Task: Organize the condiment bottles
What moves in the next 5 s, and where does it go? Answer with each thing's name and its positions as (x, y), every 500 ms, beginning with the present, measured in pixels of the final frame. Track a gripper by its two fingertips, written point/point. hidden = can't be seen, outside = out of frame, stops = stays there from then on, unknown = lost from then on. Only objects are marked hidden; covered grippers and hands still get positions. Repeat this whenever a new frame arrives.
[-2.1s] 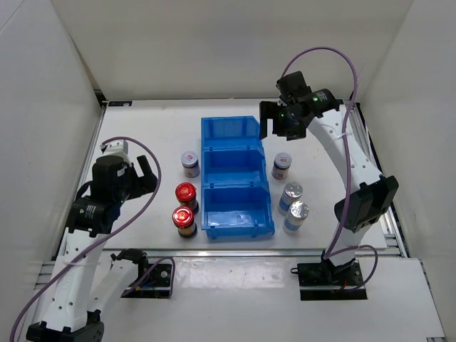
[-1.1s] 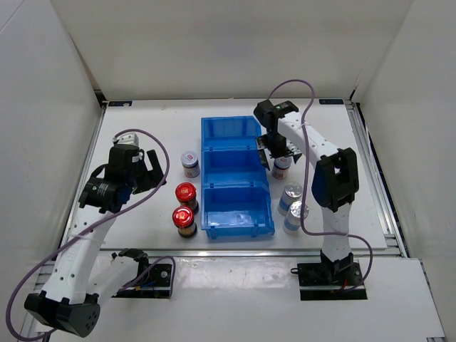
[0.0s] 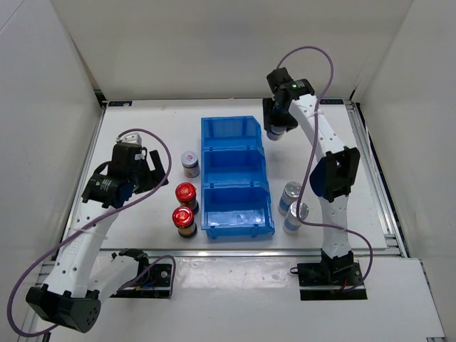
small white-lidded jar: (276, 128) (258, 130) (249, 139) (249, 140) (249, 140) (249, 140) (249, 140) (249, 140) (249, 140) (247, 140) (244, 139)
small white-lidded jar: (190, 164) (190, 164) (190, 164) (190, 164) (190, 164) (190, 164) (189, 159) (184, 111) (221, 132) (220, 138) (224, 140)
robot's left gripper: (140, 185)/(165, 178) (142, 185)/(167, 179) (145, 184)/(169, 178) (155, 173)/(178, 167) (175, 155)/(195, 147) (179, 164)/(198, 155) (181, 163)/(196, 155) (173, 104)/(191, 97) (212, 130)/(228, 126) (213, 139)/(229, 135) (204, 124)/(223, 117)
robot's right gripper: (269, 132)/(286, 130) (243, 142)/(258, 140) (239, 141)/(260, 138) (246, 114)/(272, 112) (263, 120)/(287, 122) (265, 122)/(288, 124) (271, 120)/(295, 123) (273, 119)/(296, 123) (286, 121)/(309, 128) (293, 124)/(316, 132) (297, 135)/(320, 145)

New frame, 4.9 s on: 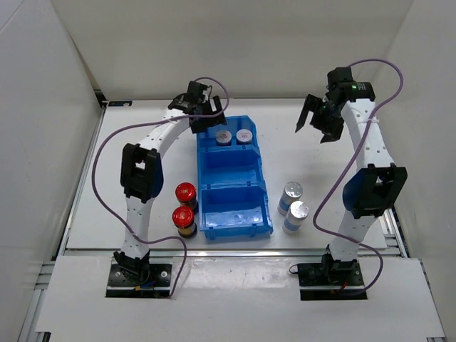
silver-capped blue-label bottle: (290, 198) (290, 198) (290, 198) (285, 169) (262, 156) (243, 164) stops
silver-capped blue-label bottle: (295, 217) (295, 217) (295, 217) (295, 217) (295, 217) (295, 217) (295, 217) (295, 217) (295, 217) (283, 190) (255, 129)
robot's left gripper: (206, 130)/(225, 124) (175, 103)/(198, 95) (160, 156)/(183, 149) (153, 160)/(177, 153) (145, 166)/(170, 159) (142, 170)/(167, 164) (142, 173)/(167, 167) (142, 181)/(167, 175) (143, 184)/(167, 177) stops
robot's right gripper: (297, 131)/(321, 141) (279, 174)/(304, 178) (279, 193)/(305, 194) (283, 182)/(301, 183) (253, 143)/(271, 141) (237, 163)/(252, 159) (244, 145)/(270, 140) (285, 204)/(314, 206) (287, 217)/(312, 219) (289, 199)/(308, 200) (254, 133)/(273, 128)

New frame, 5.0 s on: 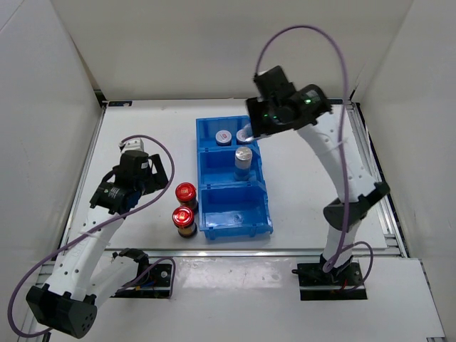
silver-capped blue-label bottle: (255, 128) (225, 160) (220, 167) (215, 168) stops
red-lidded sauce jar: (187, 198) (187, 198) (187, 198) (187, 198) (187, 198) (187, 198) (187, 198) (187, 198) (186, 197) (175, 161) (214, 160)
robot's left gripper: (139, 185)/(164, 178) (139, 185)/(164, 178) (144, 188)/(168, 181) (146, 189)/(170, 184) (165, 181)/(188, 181) (177, 187)/(198, 190) (174, 196)/(196, 199) (175, 192)/(195, 195) (177, 187)/(195, 190) (161, 156)/(182, 157) (217, 152)/(236, 160)
robot's right gripper: (254, 133)/(272, 128) (216, 169)/(229, 159) (219, 168)/(232, 161) (207, 162)/(228, 151) (213, 134)/(238, 123) (217, 141)/(241, 130) (220, 145)/(244, 134) (221, 145)/(245, 134) (222, 149)/(246, 138) (233, 149)/(258, 139) (298, 143)/(326, 154)

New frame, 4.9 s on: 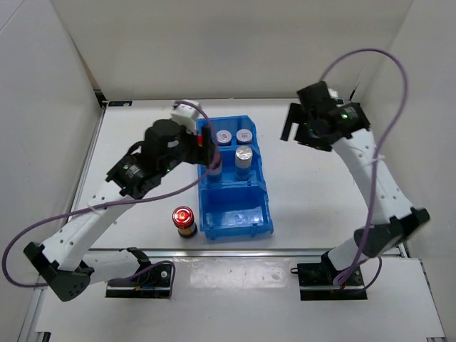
red-lidded sauce jar: (207, 152) (240, 188) (249, 200) (250, 204) stops
red-lidded sauce jar: (185, 222) (185, 222) (185, 222) (185, 222) (185, 222) (184, 222) (184, 224) (184, 224) (180, 226) (208, 187) (217, 200)
robot's left gripper: (196, 140)/(217, 146) (240, 175)/(257, 185) (248, 188)/(263, 199) (246, 184)/(265, 200) (213, 152)/(240, 160) (182, 203)/(207, 203) (175, 207)/(200, 205) (171, 214)/(196, 212) (168, 218)/(188, 217) (196, 172)/(218, 173) (209, 193)/(229, 197)
robot's right gripper: (286, 139)/(314, 146) (302, 149)/(329, 160) (303, 158)/(330, 167) (306, 168)/(333, 179) (303, 171)/(330, 181) (298, 171)/(325, 180) (297, 171)/(324, 180) stops

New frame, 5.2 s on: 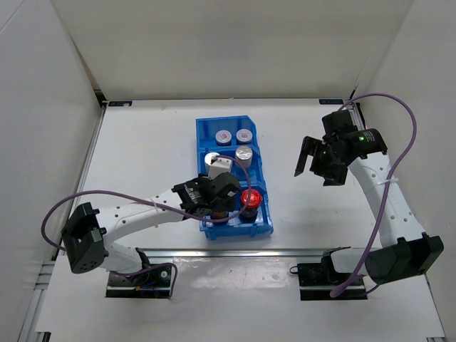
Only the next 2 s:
robot's left gripper: (211, 196)/(230, 200) (207, 188)/(232, 192) (159, 150)/(189, 150) (123, 150)/(154, 146) (113, 156)/(141, 146)
robot's right gripper: (297, 174)/(323, 183) (299, 173)/(326, 180) (296, 168)/(323, 174) stops

